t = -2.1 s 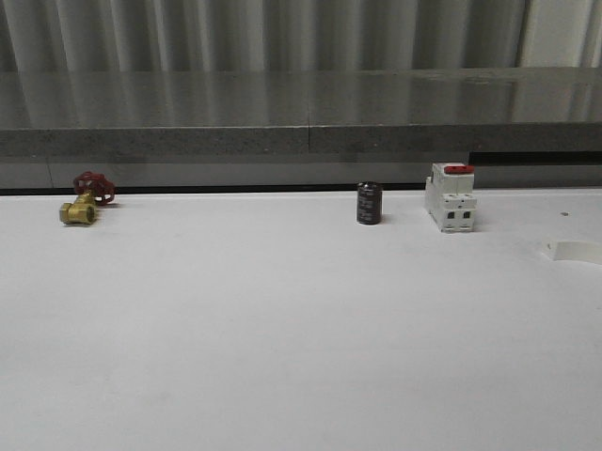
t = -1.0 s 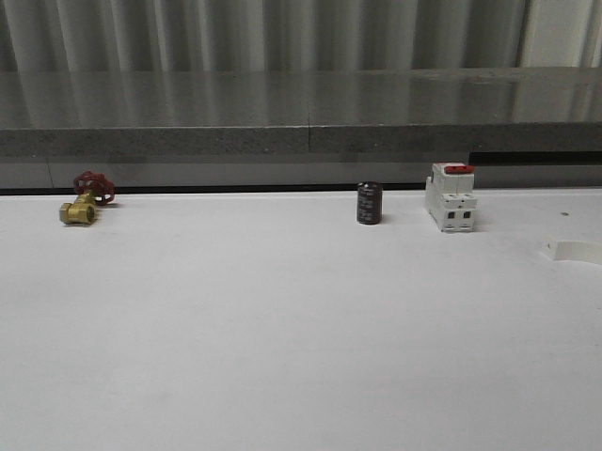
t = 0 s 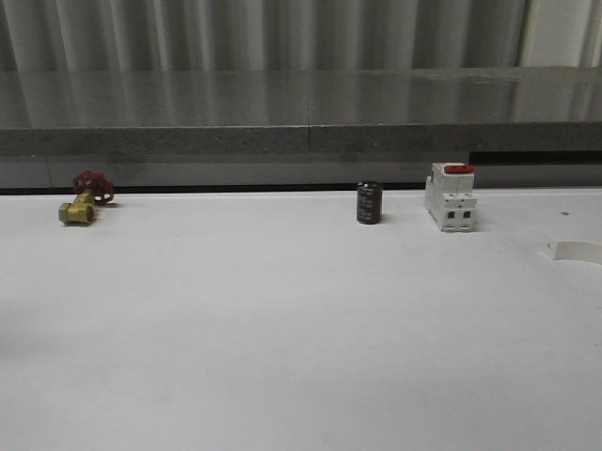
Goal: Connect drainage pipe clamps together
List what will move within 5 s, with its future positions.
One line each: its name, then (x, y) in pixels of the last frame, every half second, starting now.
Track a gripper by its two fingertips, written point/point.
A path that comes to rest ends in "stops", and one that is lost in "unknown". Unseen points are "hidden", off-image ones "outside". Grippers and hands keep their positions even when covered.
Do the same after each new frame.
white half-ring pipe clamp: hidden hidden hidden hidden hidden (49, 202) (149, 258) (184, 295) (186, 310) stops
robot's left gripper: outside outside outside outside outside outside (104, 222)/(122, 221) (141, 279)/(159, 278) (128, 278)/(173, 277) (81, 108)/(85, 108) outside

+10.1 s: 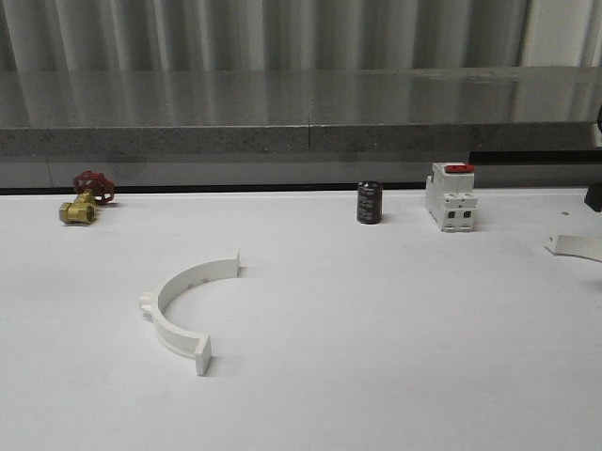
white half-ring pipe clamp: (582, 249) (515, 219) (373, 249) (317, 274) (273, 298) (270, 307) (265, 313) stops
robot's right gripper: outside (542, 223)/(564, 223) (397, 255)/(423, 258) (307, 276)/(332, 278) (299, 300)/(323, 302) (297, 316)/(321, 318) (270, 306)/(317, 313) (315, 237)/(331, 234) (483, 149)/(483, 149) outside outside

